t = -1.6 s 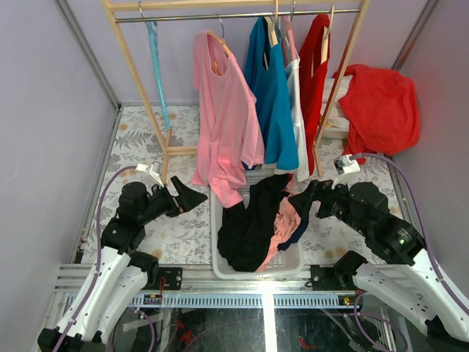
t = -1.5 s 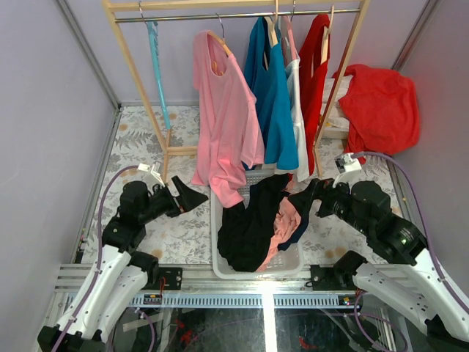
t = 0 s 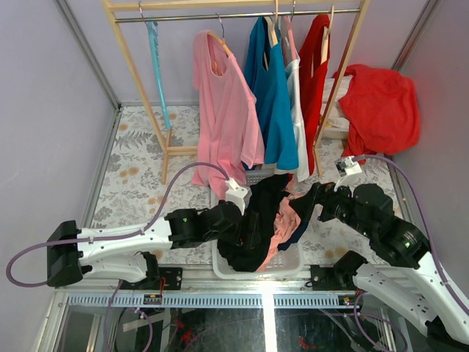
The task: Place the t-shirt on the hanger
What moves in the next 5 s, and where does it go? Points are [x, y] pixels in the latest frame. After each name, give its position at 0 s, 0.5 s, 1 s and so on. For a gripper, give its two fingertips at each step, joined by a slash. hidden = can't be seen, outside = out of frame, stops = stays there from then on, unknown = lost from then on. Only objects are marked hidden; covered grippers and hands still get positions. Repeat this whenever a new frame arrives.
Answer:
black printed t-shirt: [250, 226] [250, 220] [250, 215] [249, 214] [247, 214] [245, 214] [242, 213] [241, 207] [245, 212] [251, 219] [256, 218]
robot's left gripper: [241, 230]/[260, 239] [249, 233]/[249, 233] [237, 220]/[237, 220] [233, 212]/[233, 212] [233, 206]/[233, 206] [234, 202]/[234, 202] [227, 196]/[227, 196] [213, 176]/[213, 176] [216, 168]/[216, 168] [225, 200]/[227, 201] [215, 217]/[229, 223]
robot's right gripper: [289, 201]/[310, 196] [289, 201]/[310, 196] [279, 204]/[299, 198] [264, 208]/[276, 202] [248, 225]/[256, 218] [244, 226]/[252, 220] [237, 230]/[238, 229] [261, 191]/[261, 191] [272, 181]/[272, 181] [286, 196]/[287, 195] [290, 189]/[290, 189]

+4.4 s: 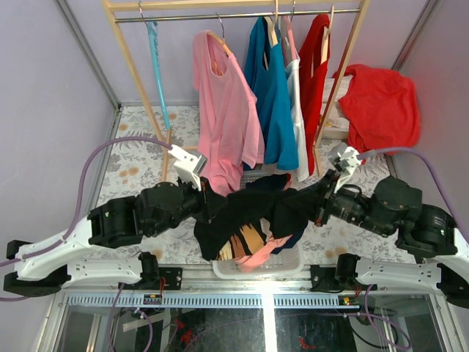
black printed t-shirt: [250, 219] [255, 218] [259, 216] [262, 217] [258, 211] [252, 206] [248, 209] [246, 212] [249, 215] [251, 217] [251, 220]
robot's left gripper: [227, 197]/[228, 198] [217, 215]/[230, 220] [206, 226]/[222, 229] [208, 238]/[220, 240] [209, 218]/[210, 218] [201, 176]/[201, 176] [204, 190]/[204, 190] [207, 198]/[207, 198] [218, 199]/[218, 199] [223, 198]/[223, 198] [211, 200]/[218, 202]
robot's right gripper: [283, 196]/[283, 196] [290, 192]/[290, 191] [292, 181]/[292, 180] [302, 182]/[302, 182] [305, 187]/[305, 187] [298, 195]/[298, 195] [296, 212]/[298, 210] [271, 223]/[285, 209] [233, 221]/[245, 205] [222, 218]/[232, 203] [225, 204]/[225, 204]

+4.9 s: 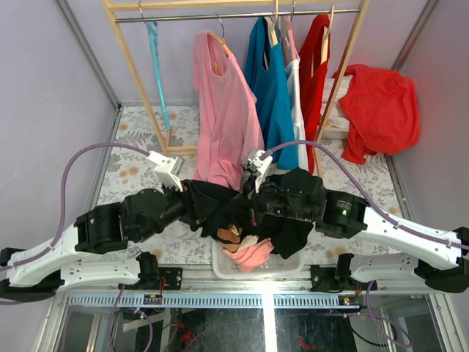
black printed t-shirt: [251, 220] [252, 220] [261, 211] [266, 210] [269, 209] [268, 207] [244, 199] [216, 196] [244, 212] [258, 218] [264, 214]
robot's left gripper: [214, 200]/[219, 201] [195, 203]/[210, 205] [195, 214]/[210, 216] [199, 223]/[217, 225] [217, 222]/[235, 226] [245, 214]/[245, 214] [219, 179]/[219, 179] [189, 157]/[189, 157] [224, 211]/[224, 211] [215, 207]/[229, 209] [198, 218]/[213, 217]
robot's right gripper: [225, 206]/[225, 206] [234, 194]/[234, 194] [254, 170]/[254, 170] [271, 165]/[271, 165] [282, 170]/[282, 170] [286, 170]/[286, 170] [293, 163]/[293, 163] [280, 163]/[280, 163] [309, 192]/[309, 192] [329, 186]/[329, 186] [351, 181]/[351, 181]

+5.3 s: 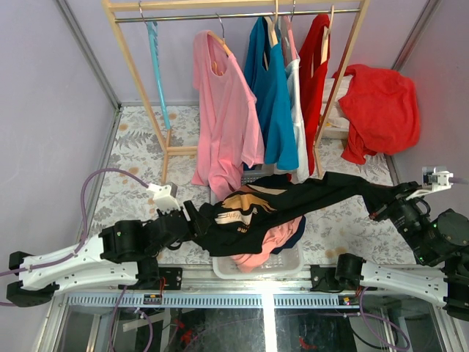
robot's left gripper: [195, 225]/[210, 222] [204, 228]/[206, 227] [207, 197]/[207, 197] [220, 181]/[220, 181] [226, 169]/[226, 169] [230, 167]/[230, 167] [232, 167]/[232, 167] [234, 165]/[234, 165] [204, 161]/[218, 163] [197, 194]/[209, 195] [201, 197]/[215, 198]
robot's right gripper: [357, 180]/[357, 180] [353, 184]/[353, 184] [329, 191]/[347, 183] [265, 198]/[281, 183] [226, 200]/[240, 184] [224, 197]/[236, 183] [220, 195]/[233, 180] [218, 188]/[221, 186] [227, 189]/[227, 189] [240, 174]/[240, 174] [249, 172]/[249, 172]

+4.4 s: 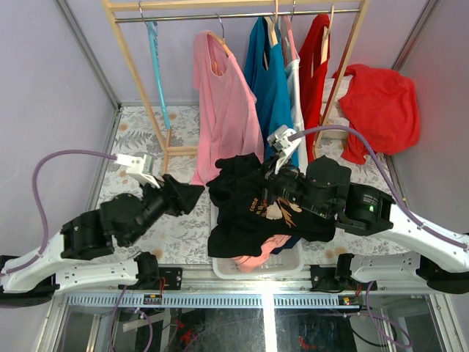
black printed t-shirt: [259, 209] [260, 208] [262, 208] [263, 208] [264, 209] [264, 209] [264, 209] [266, 189] [269, 168] [241, 167] [218, 164]
robot's left gripper: [194, 185]/[206, 186] [200, 199]/[213, 200] [207, 191]/[225, 191] [212, 185]/[229, 181] [218, 184]/[230, 182] [222, 184]/[236, 181] [232, 187]/[239, 186] [229, 171]/[229, 171] [221, 98]/[221, 98] [167, 100]/[167, 100] [148, 73]/[148, 73]
robot's right gripper: [238, 178]/[238, 178] [246, 173]/[246, 173] [255, 173]/[255, 173] [266, 177]/[266, 177] [267, 179]/[267, 179] [265, 180]/[265, 180] [268, 181]/[268, 181] [272, 181]/[272, 181] [302, 134]/[302, 134] [284, 111]/[284, 111] [247, 107]/[247, 107]

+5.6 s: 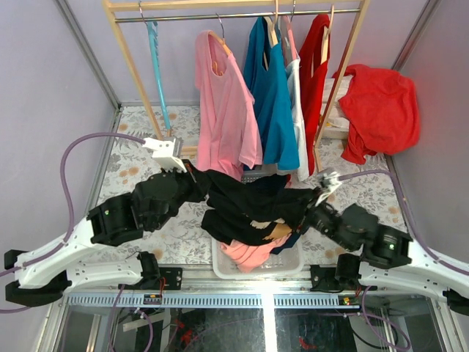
black printed t-shirt: [249, 208] [251, 208] [249, 208] [249, 208] [246, 207] [239, 203] [191, 184] [181, 194] [166, 189] [117, 186] [111, 192]
robot's left gripper: [214, 174]/[214, 174] [216, 174]/[216, 174] [217, 175]/[217, 175] [217, 174]/[217, 174] [217, 171]/[217, 171] [204, 159]/[204, 159] [115, 126]/[115, 126] [164, 156]/[164, 156] [99, 113]/[99, 113] [27, 97]/[27, 97] [103, 127]/[103, 127]
robot's right gripper: [272, 206]/[276, 203] [272, 210]/[285, 201] [254, 222]/[265, 209] [253, 223]/[265, 209] [249, 230]/[259, 216] [247, 203]/[248, 202] [208, 169]/[208, 168] [218, 185]/[218, 184] [150, 125]/[150, 124] [122, 140]/[122, 139] [151, 170]/[151, 170]

